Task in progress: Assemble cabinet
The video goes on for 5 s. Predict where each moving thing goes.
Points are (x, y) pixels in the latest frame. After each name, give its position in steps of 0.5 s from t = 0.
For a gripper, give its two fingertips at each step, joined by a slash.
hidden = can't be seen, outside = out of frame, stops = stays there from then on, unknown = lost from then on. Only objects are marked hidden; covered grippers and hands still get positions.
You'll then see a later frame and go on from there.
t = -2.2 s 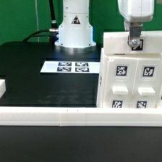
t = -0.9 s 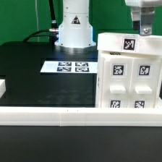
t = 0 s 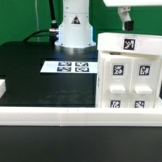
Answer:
gripper: (130, 31)/outside (127, 32)/outside (122, 34)/outside (129, 36)/(159, 33) (135, 39)/(154, 35) (136, 39)/(142, 34) (134, 40)/(139, 36) (133, 40)/(139, 36) (128, 39)/(144, 37) (122, 39)/(147, 39) (120, 38)/(150, 40)

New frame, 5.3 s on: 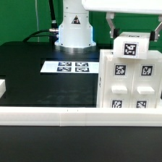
gripper: (119, 38)/(149, 40) (118, 38)/(147, 40) (120, 37)/(142, 40) (124, 37)/(134, 41) (129, 37)/(130, 41) (136, 32)/(141, 37) (137, 32)/(147, 37) (127, 33)/(160, 36) (123, 34)/outside (116, 38)/(160, 36) (119, 39)/(157, 36)

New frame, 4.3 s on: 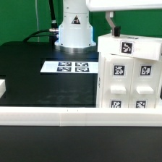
gripper: (119, 37)/outside (117, 39)/(158, 36) (122, 41)/(154, 37) (128, 43)/(150, 38) (128, 46)/(150, 41) (130, 45)/(146, 42) (127, 45)/(148, 43) (121, 44)/(149, 44) (118, 44)/(148, 45) (117, 42)/(144, 45) (117, 42)/(140, 46)

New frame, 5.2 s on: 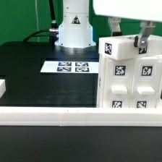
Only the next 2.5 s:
gripper: (118, 41)/(138, 46) (123, 40)/(131, 46) (126, 40)/(127, 45) (127, 39)/(126, 45) (128, 40)/(127, 47) (128, 40)/(129, 48)

